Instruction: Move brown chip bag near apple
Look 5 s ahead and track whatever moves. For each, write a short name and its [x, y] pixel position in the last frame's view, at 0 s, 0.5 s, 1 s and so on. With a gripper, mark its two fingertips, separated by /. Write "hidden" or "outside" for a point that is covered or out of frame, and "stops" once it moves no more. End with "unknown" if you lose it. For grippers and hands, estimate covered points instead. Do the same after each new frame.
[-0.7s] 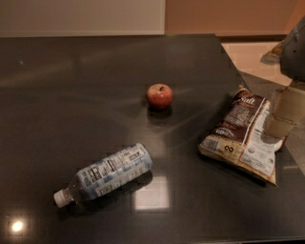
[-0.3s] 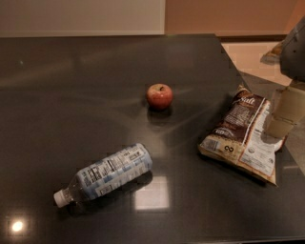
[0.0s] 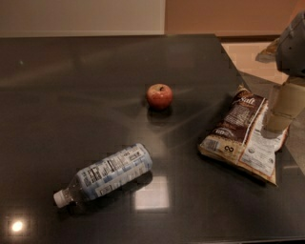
brown chip bag: [248, 134] [248, 134] [248, 134] [248, 134] [248, 134] [248, 134] [248, 124] [234, 116] [219, 109] [206, 102] [198, 99]
robot gripper: [256, 59]/[270, 130] [249, 62]/[275, 125] [243, 71]/[276, 126] [236, 82]/[273, 129] [230, 93]/[270, 132] [234, 104]/[255, 127] [237, 104]/[244, 117] [224, 96]/[230, 107] [209, 89]/[214, 99] [196, 84]/[201, 93] [189, 81]/[193, 91]

